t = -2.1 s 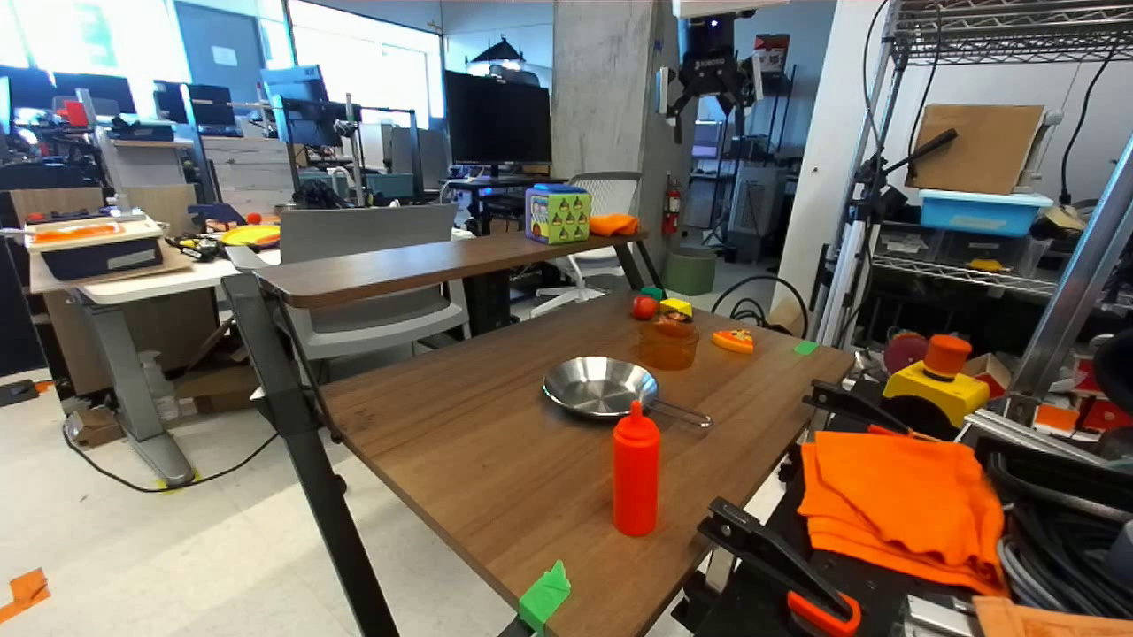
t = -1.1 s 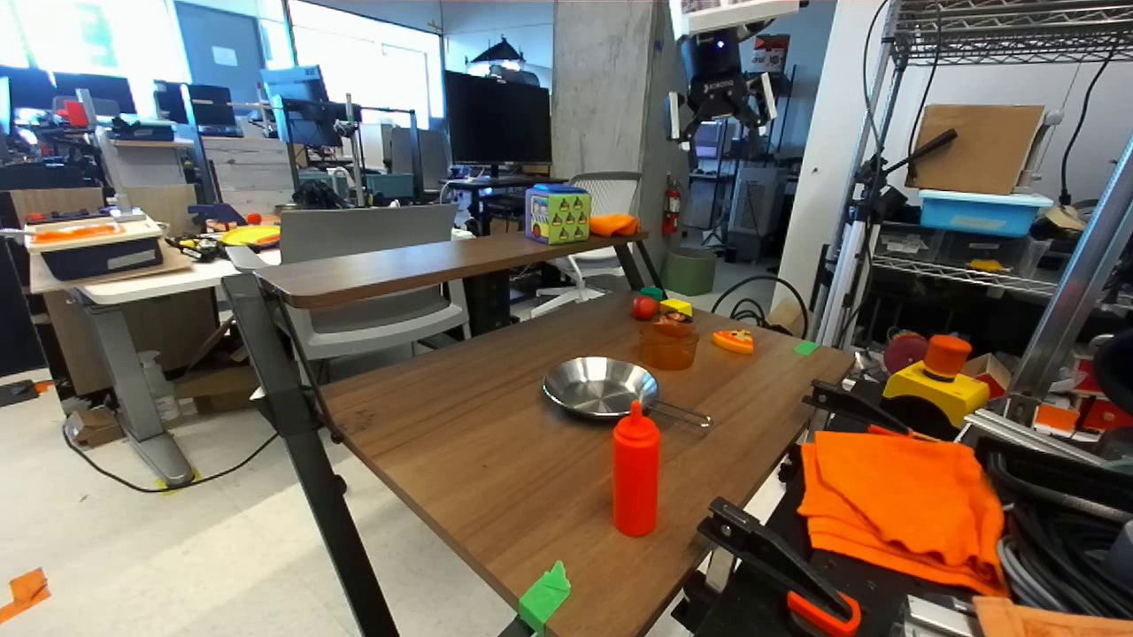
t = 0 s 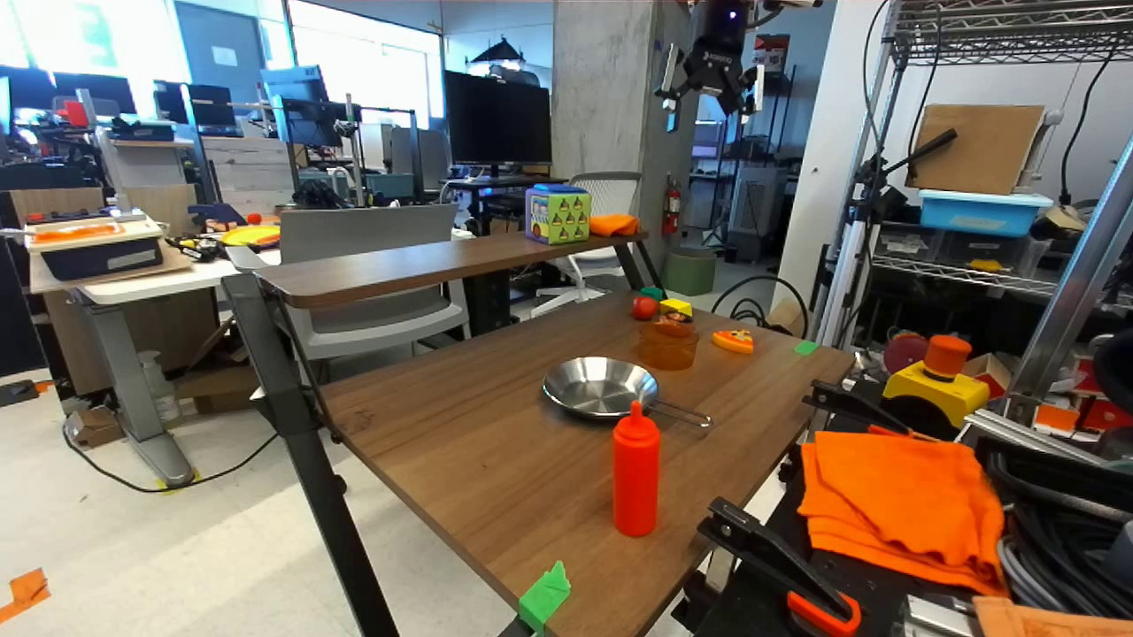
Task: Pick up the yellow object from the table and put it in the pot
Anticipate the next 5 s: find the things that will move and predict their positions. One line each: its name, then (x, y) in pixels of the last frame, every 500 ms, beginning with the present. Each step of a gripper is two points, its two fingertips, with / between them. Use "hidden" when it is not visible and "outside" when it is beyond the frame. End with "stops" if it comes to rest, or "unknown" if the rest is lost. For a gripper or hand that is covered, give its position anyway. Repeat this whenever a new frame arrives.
gripper: (732, 143)/(677, 133) (748, 142)/(693, 142) stops

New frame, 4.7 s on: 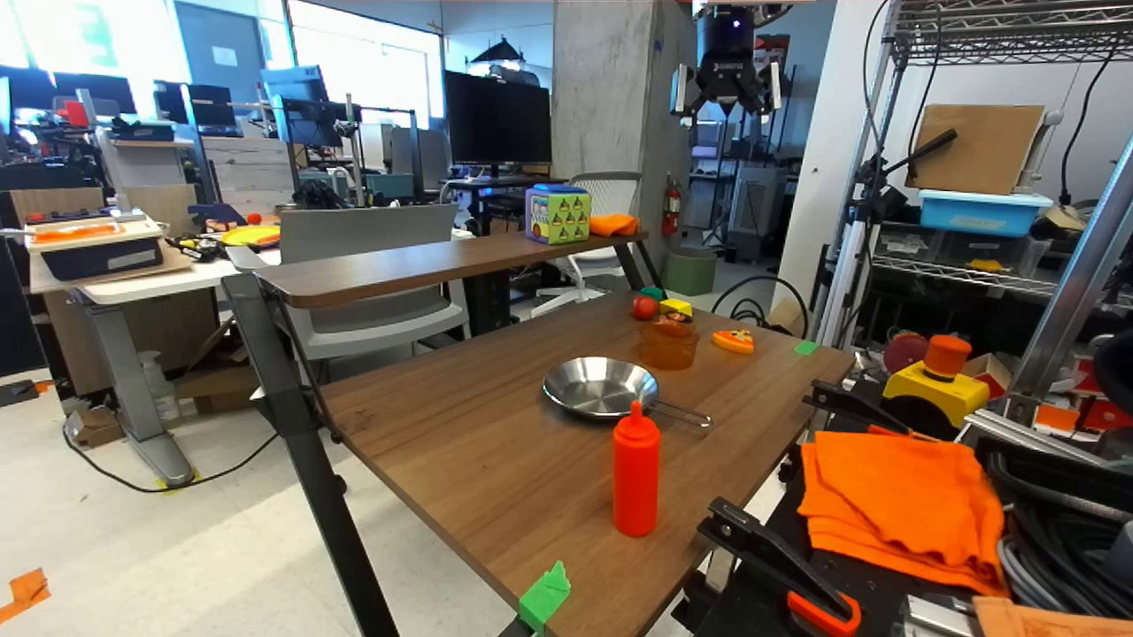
gripper: (755, 143)/(697, 147) (755, 143)/(697, 147) (755, 143)/(697, 147) (761, 149)/(706, 157) (753, 170)/(703, 180) (736, 181)/(688, 191) (724, 196)/(674, 207) (708, 213)/(660, 225) (700, 215)/(654, 228) stops

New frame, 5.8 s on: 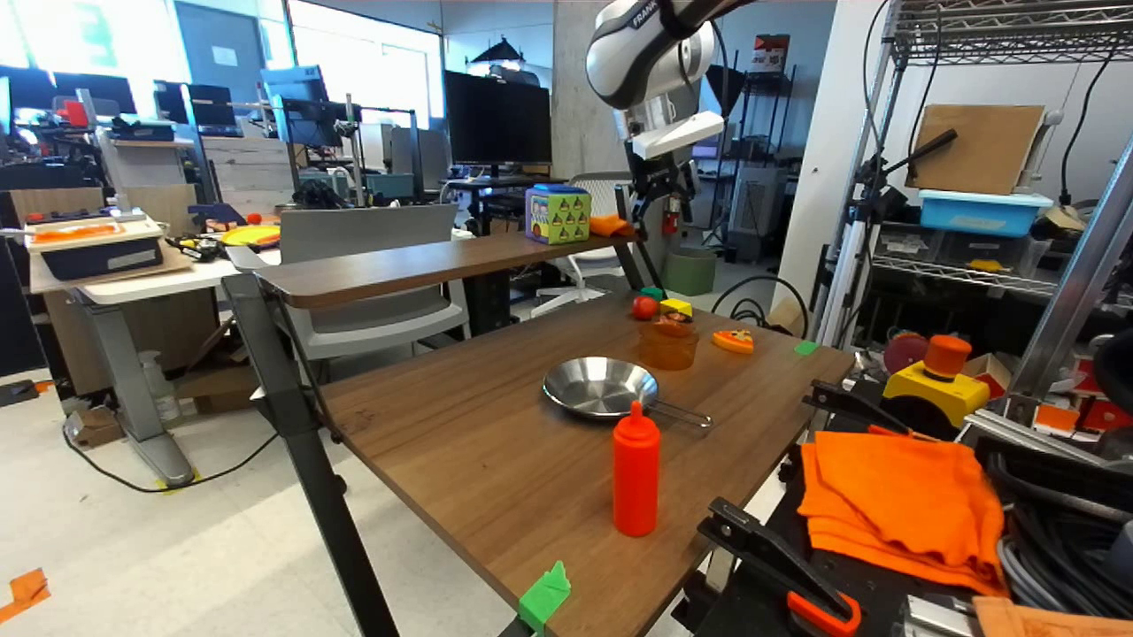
gripper: (687, 221)/(647, 239) (682, 223)/(642, 241) (679, 226)/(639, 243) (674, 212)/(634, 228) (675, 197)/(633, 212) (684, 193)/(642, 208) (703, 202)/(659, 217) (709, 206)/(666, 221) (712, 212)/(668, 227) (718, 216)/(675, 232) (713, 226)/(671, 242)

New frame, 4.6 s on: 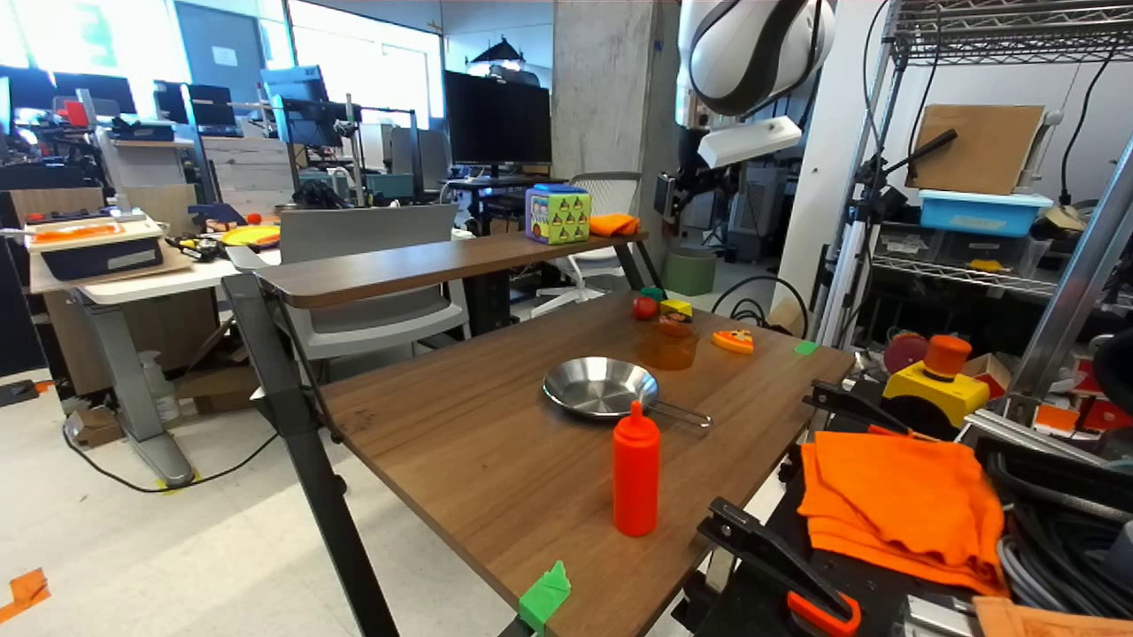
gripper: (719, 217)/(675, 233) (710, 229)/(668, 243) (705, 237)/(663, 252) (705, 246)/(665, 264) (703, 247)/(665, 267) (686, 244)/(655, 263) (689, 235)/(655, 253) (698, 219)/(658, 235) stops

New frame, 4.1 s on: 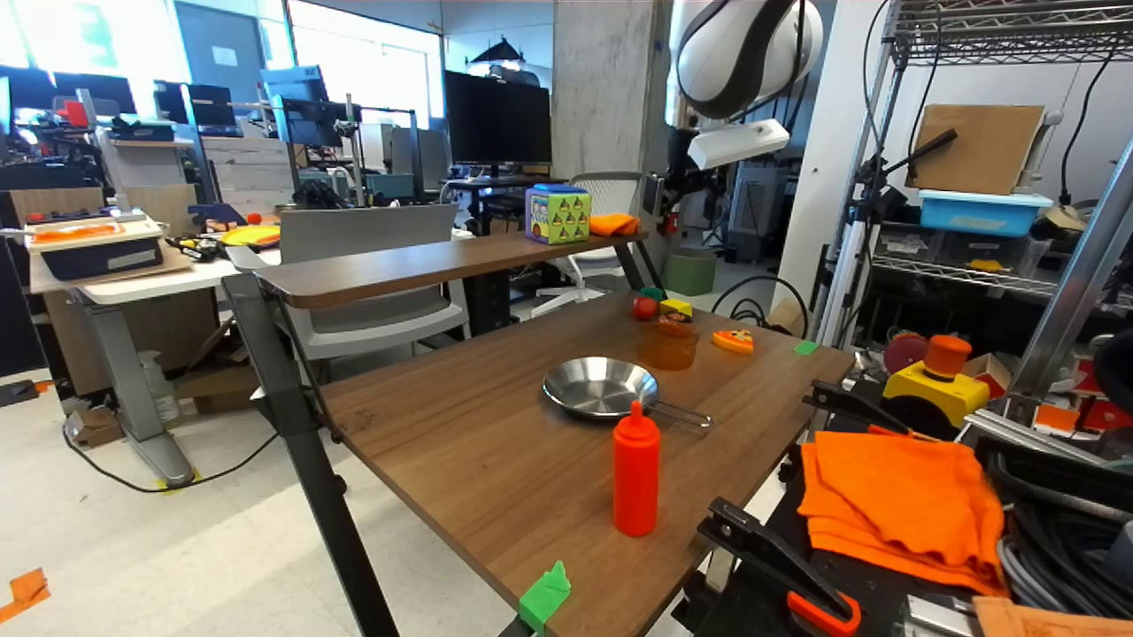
gripper: (706, 217)/(664, 232) (706, 218)/(663, 233) (696, 216)/(656, 234) (685, 230)/(643, 244) (693, 239)/(651, 253) (697, 241)/(655, 256) (702, 241)/(661, 255) (706, 235)/(666, 250) (709, 227)/(670, 242) (710, 228)/(675, 243) (707, 245)/(673, 261)

